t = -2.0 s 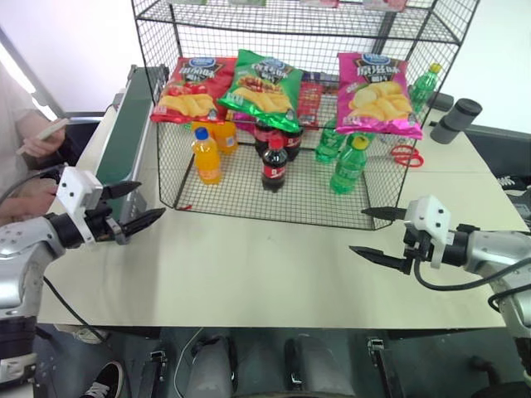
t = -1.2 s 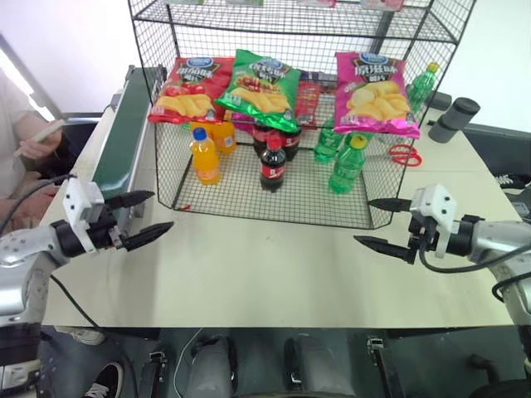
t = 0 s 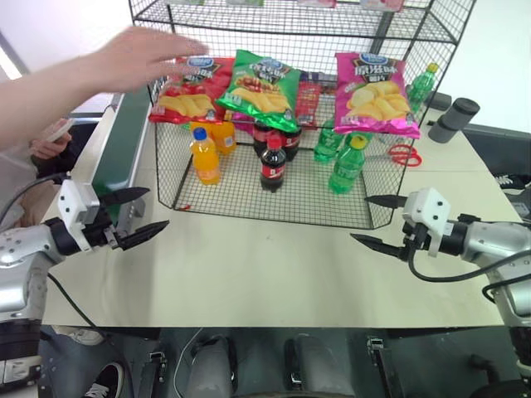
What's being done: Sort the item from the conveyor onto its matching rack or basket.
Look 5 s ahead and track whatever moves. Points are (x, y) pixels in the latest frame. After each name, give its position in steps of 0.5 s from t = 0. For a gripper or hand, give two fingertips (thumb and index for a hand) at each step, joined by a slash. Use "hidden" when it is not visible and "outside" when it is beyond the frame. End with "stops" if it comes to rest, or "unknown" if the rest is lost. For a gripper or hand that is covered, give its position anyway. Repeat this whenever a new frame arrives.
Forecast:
green chip bag: (261, 90) (261, 90) (260, 116) (81, 116) (93, 58) (146, 76) (143, 79) (138, 86) (137, 95) (131, 106) (127, 117)
left gripper: (150, 189)/(170, 221) (152, 192)/(171, 224) (150, 194)/(170, 226) (153, 195)/(173, 227) (155, 197)/(175, 228) (156, 200)/(176, 231) (155, 201)/(175, 231) (155, 201)/(175, 231) (148, 205)/(169, 235) (134, 210)/(158, 240) (92, 204)/(121, 238)
right gripper: (364, 199)/(349, 234) (359, 199)/(346, 235) (359, 200)/(346, 235) (356, 198)/(343, 234) (353, 201)/(339, 236) (349, 197)/(337, 233) (348, 197)/(336, 233) (343, 197)/(331, 233) (312, 197)/(300, 233) (304, 196)/(292, 232) (280, 192)/(270, 231)
hand on the left: (63, 124)/(32, 151) (73, 137)/(46, 153) (67, 140)/(41, 156) outside (55, 133)/(25, 164) (58, 134)/(27, 164) (56, 139)/(27, 166) (60, 133)/(32, 161) (56, 124)/(17, 148) stops
hand on the right: (191, 70)/(208, 50) (241, 70)/(265, 62) (236, 83)/(249, 78) (73, 60)/(94, 30) (70, 10)/(79, 6) (154, 81)/(162, 85) (153, 86)/(161, 93) (55, 138)/(63, 148) (40, 174)/(60, 186) (38, 175)/(61, 184) (39, 173)/(64, 181)

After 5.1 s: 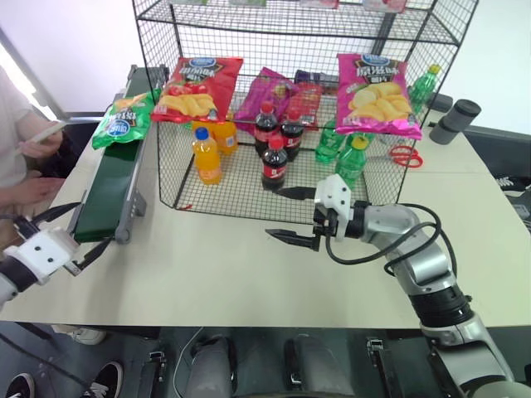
green chip bag: (126, 119) (119, 134) (115, 146) (110, 161) (105, 178) (100, 196) (100, 196) (133, 204) (173, 216) (200, 211) (218, 210)
left gripper: (82, 202)/(112, 237) (71, 205)/(99, 240) (67, 204)/(94, 238) (64, 200)/(89, 233) (67, 195)/(91, 228) (68, 194)/(88, 226) (90, 211)/(95, 221) (120, 215)/(120, 220) (158, 224)/(152, 224) (179, 219)/(172, 219) (194, 218)/(187, 218)
right gripper: (274, 192)/(265, 231) (274, 198)/(265, 236) (270, 206)/(263, 245) (269, 205)/(261, 244) (270, 204)/(262, 243) (274, 201)/(265, 240) (276, 198)/(266, 238) (285, 202)/(284, 236) (295, 207)/(305, 234) (298, 219)/(305, 242) (293, 224)/(296, 246)

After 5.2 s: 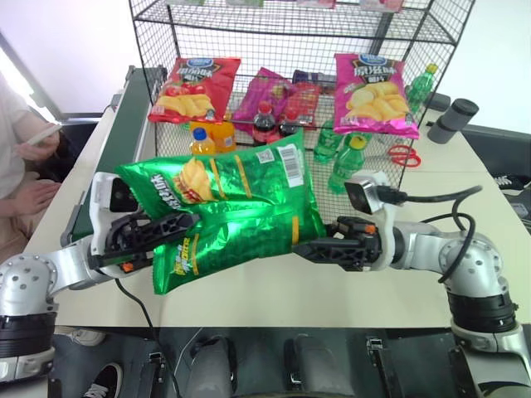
green chip bag: (226, 209) (241, 220) (254, 207) (262, 150) (281, 95) (298, 85) (293, 85) (288, 88) (281, 86) (274, 83) (280, 83)
left gripper: (200, 217)/(193, 217) (208, 224)/(201, 222) (200, 216)/(193, 214) (187, 200)/(186, 204) (182, 175)/(199, 193) (187, 168)/(213, 191) (193, 177)/(218, 201) (197, 184)/(222, 207) (202, 186)/(226, 209) (206, 187)/(230, 210) (209, 187)/(233, 210)
right gripper: (290, 226)/(292, 248) (290, 231)/(289, 239) (293, 223)/(291, 228) (310, 168)/(304, 184) (323, 109)/(318, 127) (320, 94)/(317, 105) (314, 86)/(308, 98) (306, 69)/(290, 100) (306, 66)/(283, 101) (309, 68)/(280, 100) (318, 75)/(292, 109)

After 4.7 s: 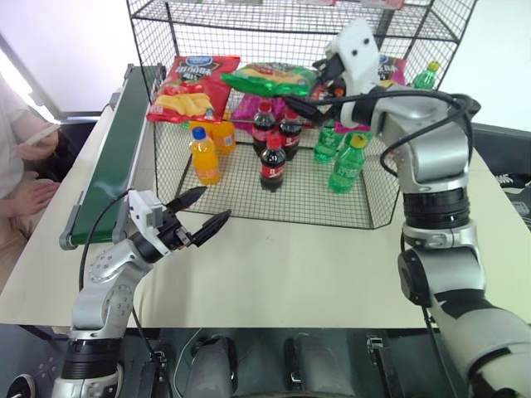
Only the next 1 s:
green chip bag: (273, 80) (285, 85) (288, 89)
left gripper: (207, 187)/(231, 210) (209, 187)/(234, 210) (187, 186)/(212, 211)
right gripper: (312, 65)/(281, 98) (322, 83)/(299, 116) (324, 164)/(307, 200)

